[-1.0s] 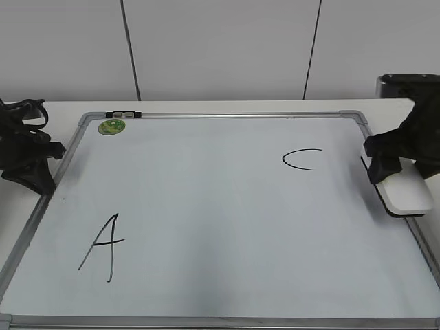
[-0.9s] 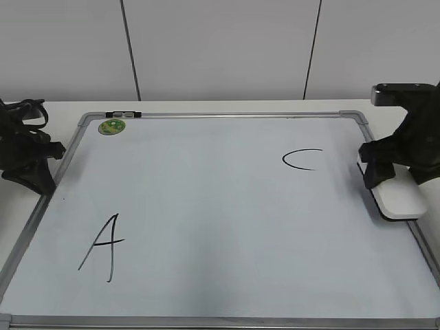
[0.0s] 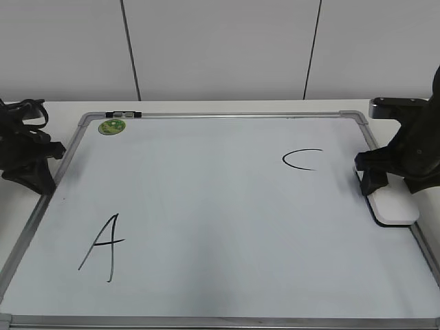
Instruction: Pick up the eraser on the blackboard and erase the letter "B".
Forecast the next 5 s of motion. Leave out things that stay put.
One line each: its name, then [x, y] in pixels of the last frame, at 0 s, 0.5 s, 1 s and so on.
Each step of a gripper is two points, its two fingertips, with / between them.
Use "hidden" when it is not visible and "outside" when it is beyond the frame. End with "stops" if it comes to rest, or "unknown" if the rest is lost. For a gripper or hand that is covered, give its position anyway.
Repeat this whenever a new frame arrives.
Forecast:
left gripper: [53, 191]/[45, 194] [48, 168]/[40, 172] [38, 125]/[31, 130] [29, 81]/[22, 88] outside outside outside outside outside outside outside
right gripper: [365, 195]/[412, 192] [375, 161]/[414, 160] [402, 114]/[426, 113] [428, 66]/[438, 65] outside outside outside outside outside outside outside

